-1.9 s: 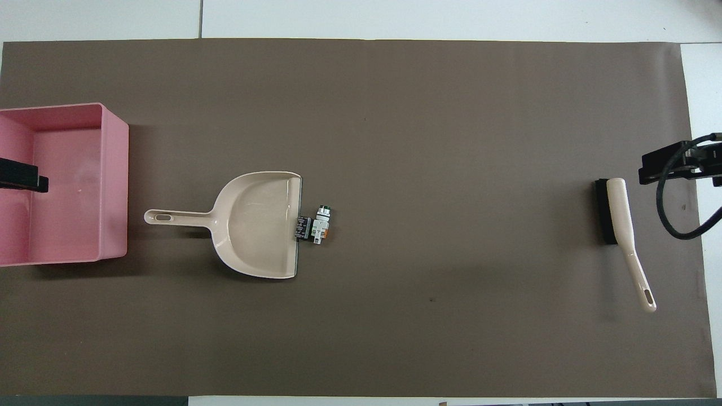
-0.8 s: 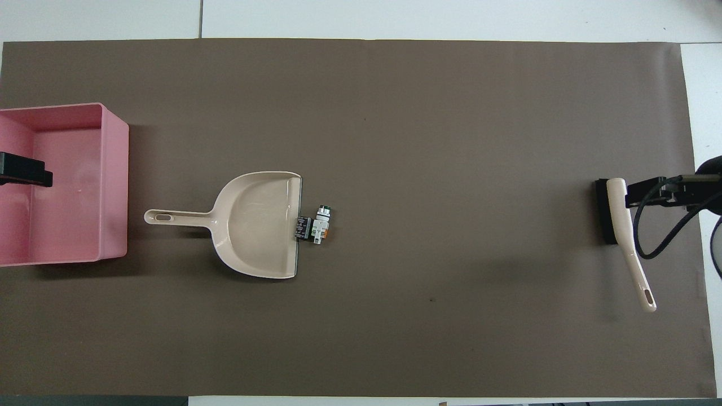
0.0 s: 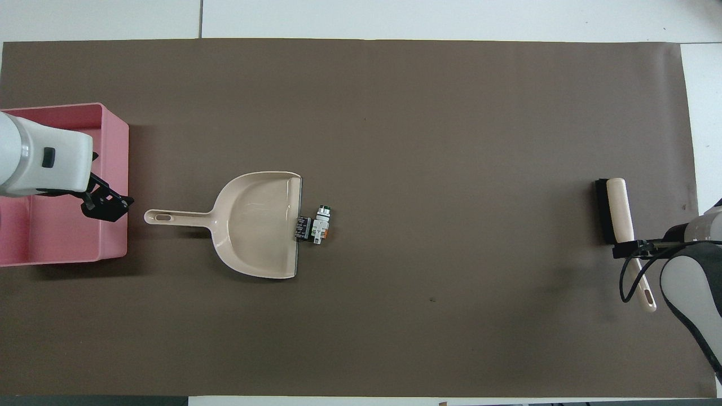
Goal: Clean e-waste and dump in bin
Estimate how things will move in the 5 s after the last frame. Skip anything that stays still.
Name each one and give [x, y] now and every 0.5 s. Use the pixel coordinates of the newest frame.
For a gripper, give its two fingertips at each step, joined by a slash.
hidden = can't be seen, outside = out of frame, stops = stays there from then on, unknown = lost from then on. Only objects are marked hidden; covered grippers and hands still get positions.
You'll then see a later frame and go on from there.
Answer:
beige dustpan: [244, 224] [244, 224] [244, 224] [244, 224] [244, 224] [243, 217] [239, 209] [228, 208] [230, 209] stops
beige hand brush with black bristles: [622, 233] [622, 233] [622, 233] [621, 235] [602, 215] [534, 217] [455, 235] [388, 253] [333, 261] [274, 266] [254, 264]
black capacitor: [303, 228] [303, 228] [303, 228] [303, 228] [303, 228] [305, 222] [308, 219] [308, 219] [299, 216] [242, 206] [232, 201]
white push-button switch with green cap: [322, 226] [322, 226] [322, 226] [322, 226] [322, 226] [322, 226] [322, 226] [322, 226] [310, 227] [248, 232] [237, 235]
robot's left gripper: [123, 200]/[89, 159] [178, 227]/[161, 183] [186, 243]/[178, 201] [193, 241]/[189, 201] [193, 235]/[190, 207] [193, 228]/[191, 213] [189, 222]/[187, 207] [175, 215]/[175, 200] stops
robot's right gripper: [661, 252]/[616, 252] [654, 261]/[612, 259] [645, 263]/[614, 262] [631, 267]/[619, 267] [622, 247]/[609, 247] [545, 246]/[532, 247] [463, 268]/[450, 268] [396, 288]/[383, 288] [342, 292]/[330, 292] [274, 301]/[262, 300] [253, 299]/[241, 298]

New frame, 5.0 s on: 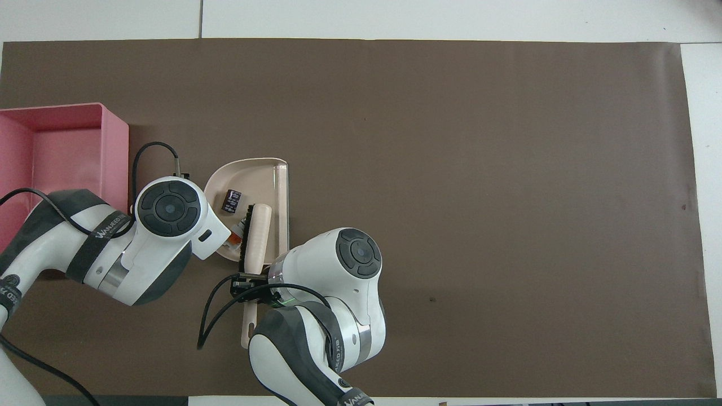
beige dustpan: [233, 211] [233, 211] [226, 206] [207, 196] [153, 176] [76, 171] [19, 171] [2, 177] [2, 189] [2, 185] hidden
beige hand brush with black bristles: [254, 264] [268, 264] [370, 232] [476, 214] [558, 213] [611, 217] [621, 225] stops
black capacitor: [231, 201] [248, 206] [243, 203] [231, 194] [179, 172] [80, 161] [17, 160] hidden [90, 203] [91, 202] [97, 206]
white push-button switch with green cap: [237, 235] [241, 234] [234, 229] [217, 220] [167, 203] [91, 201] [34, 202] [6, 202] hidden [76, 211] [77, 210]
robot's left gripper: [180, 217]/[180, 202] [180, 217]/[180, 202] [176, 213]/[177, 198] [155, 204]/[156, 188] [103, 184]/[103, 167] [10, 180]/[10, 162] outside outside outside outside outside
robot's right gripper: [253, 299]/[241, 298] [266, 302]/[253, 301] [373, 276]/[359, 276] [495, 243]/[481, 242] [570, 250]/[557, 250] [632, 249]/[620, 250] [636, 257]/[624, 258] [636, 260]/[616, 262] [651, 225]/[606, 233] [678, 171]/[619, 175] outside/[660, 179]

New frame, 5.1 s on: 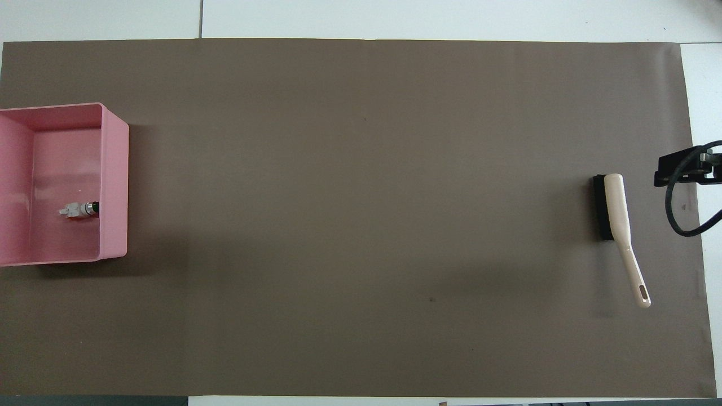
beige dustpan: hidden hidden [41, 196] [128, 214] [213, 229] [243, 232] stops
robot's left gripper: outside outside outside [59, 212]/[64, 195] [173, 232]/[176, 218] [195, 235]/[196, 221] [184, 239]/[181, 214] [141, 247]/[111, 212] [88, 221]/[36, 212] [23, 176]/outside [17, 174]/outside

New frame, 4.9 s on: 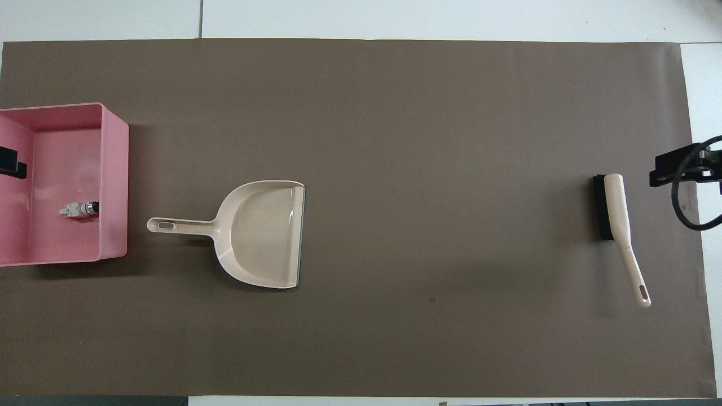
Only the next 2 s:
robot's left gripper: [17, 171]/outside [20, 186]/outside [18, 182]/outside [17, 181]/outside [12, 174]/outside

